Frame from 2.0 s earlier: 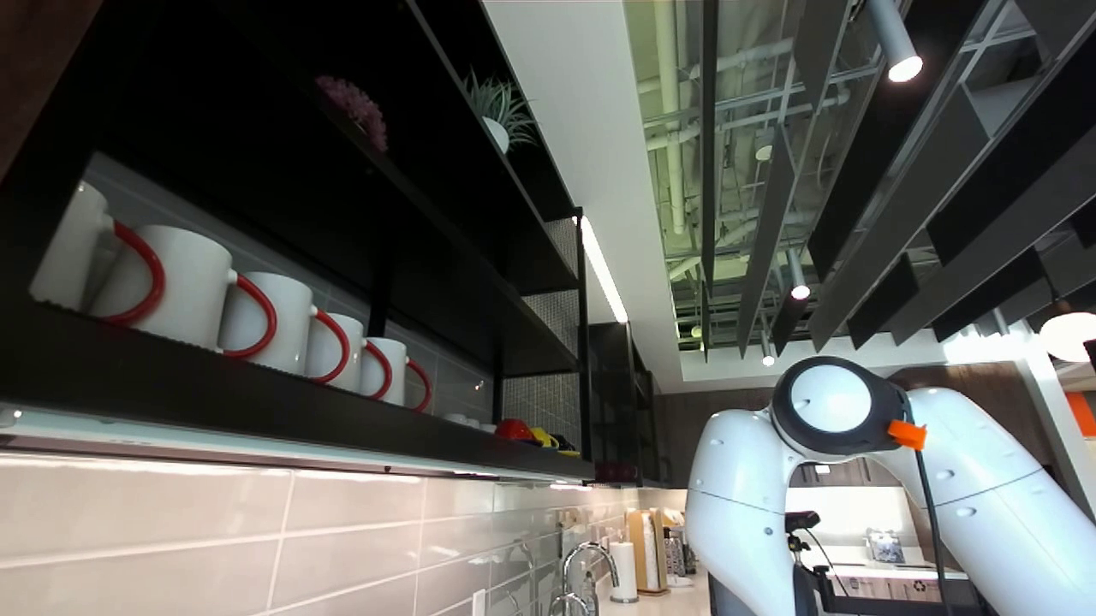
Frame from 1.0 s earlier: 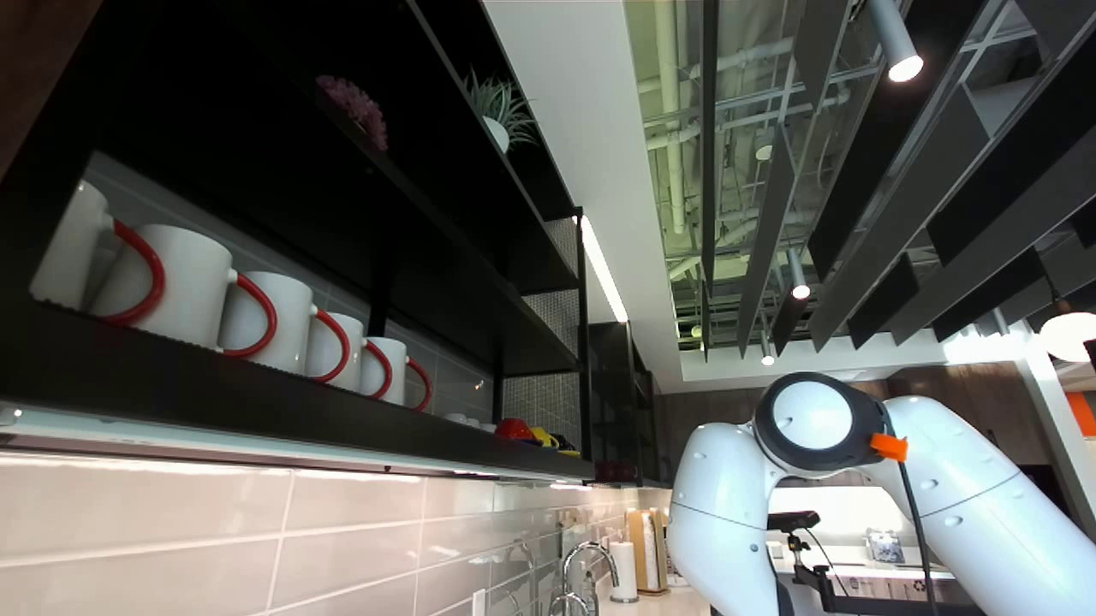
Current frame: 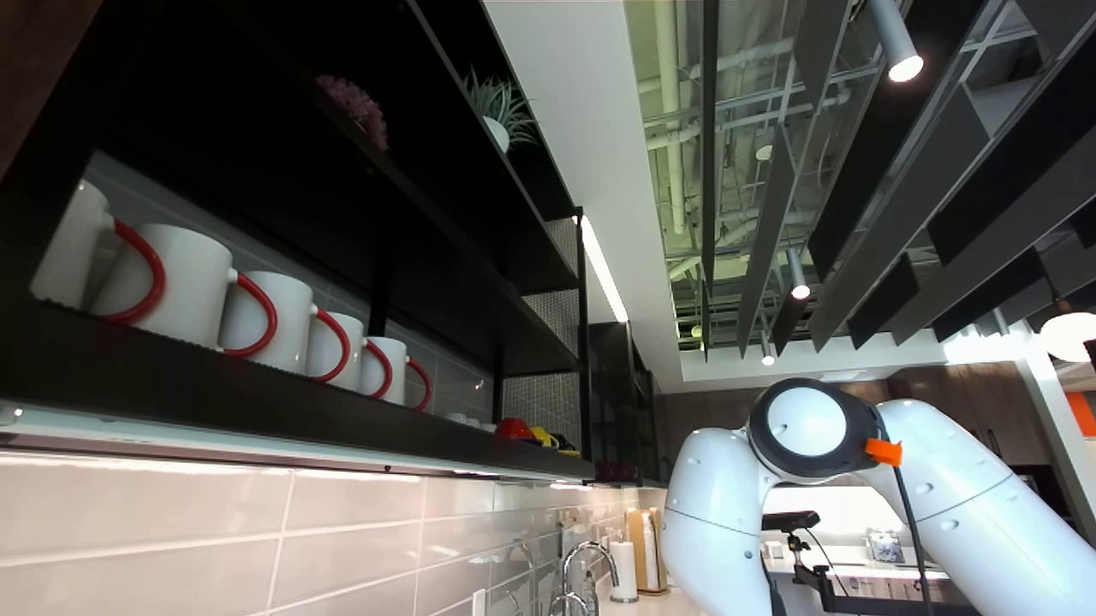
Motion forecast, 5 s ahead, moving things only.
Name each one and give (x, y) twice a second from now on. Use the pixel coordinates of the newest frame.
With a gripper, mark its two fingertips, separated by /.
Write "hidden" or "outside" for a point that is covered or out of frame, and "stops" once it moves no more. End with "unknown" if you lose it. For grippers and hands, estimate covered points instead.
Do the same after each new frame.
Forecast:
white plate: hidden hidden hidden hidden hidden hidden hidden hidden (555, 602) (556, 530) (559, 478)
gripper: outside outside outside outside outside outside outside outside outside (605, 562)/(605, 564) (604, 493)/(604, 495)

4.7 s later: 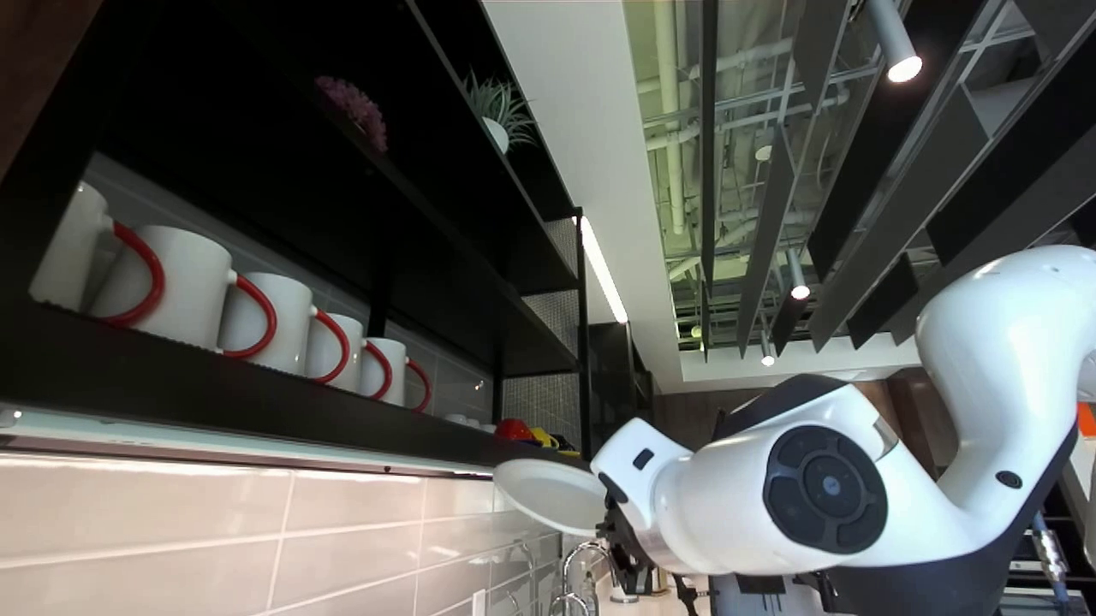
white plate: (557, 498) (560, 468) (558, 432) (553, 400) (553, 398) (549, 398) (533, 395) (517, 393) (504, 397) (493, 404) (481, 411)
gripper: (601, 525)/(601, 527) (604, 493)/(604, 495) (599, 453)/(599, 455) (592, 407)/(593, 408) (592, 410)/(592, 411) (588, 391)/(588, 392) (578, 384)/(578, 385) (549, 386)/(549, 387) (547, 387)/(547, 388) (549, 396)/(550, 397) (517, 403)/(517, 404)

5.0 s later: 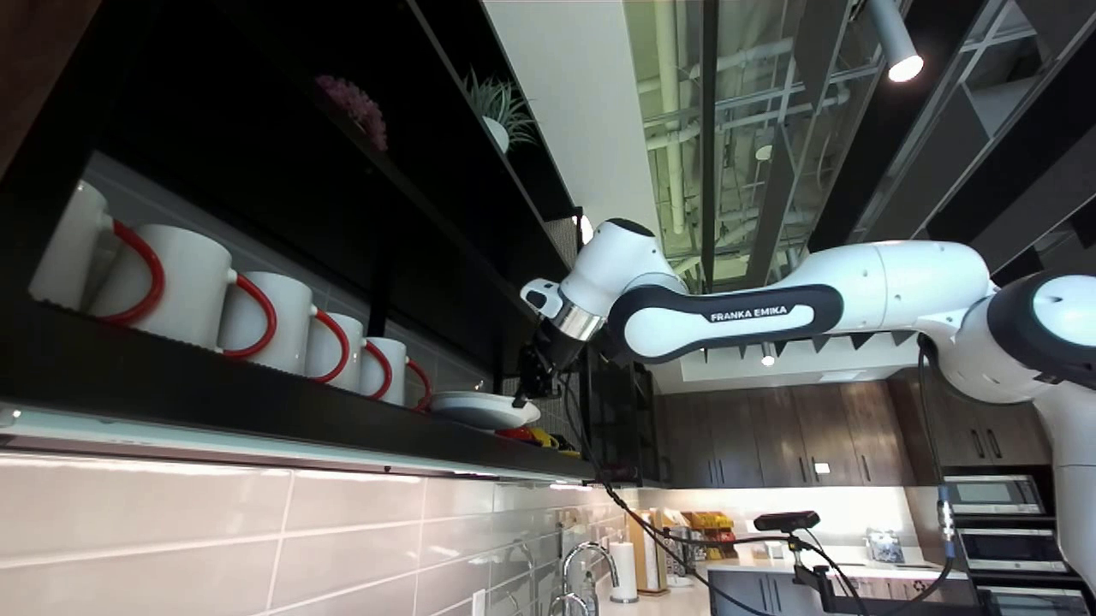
white plate: (481, 411) (459, 416) stops
gripper: (517, 403)/(517, 404) (486, 409)/(486, 410) (483, 410)/(483, 411) (480, 396)/(488, 415) (497, 379)/(511, 415) (535, 392)/(542, 422) (560, 428)/(553, 451) (587, 477)/(570, 501) (597, 506)/(579, 529) (598, 510)/(580, 533) (606, 603)/outside

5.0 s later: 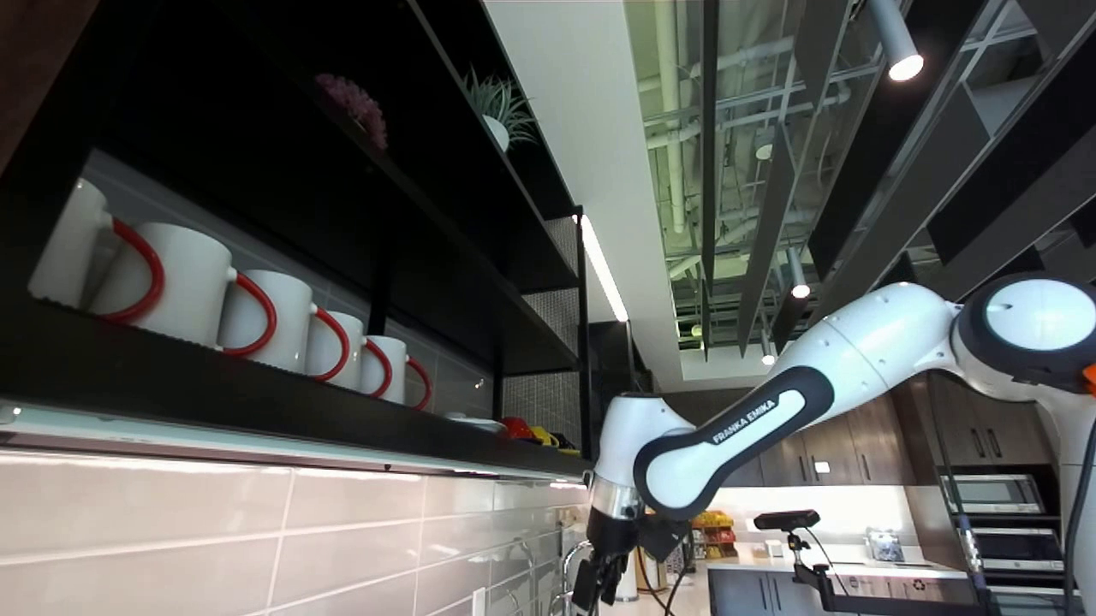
gripper: (606, 603)/outside outside outside outside outside outside outside outside outside outside outside

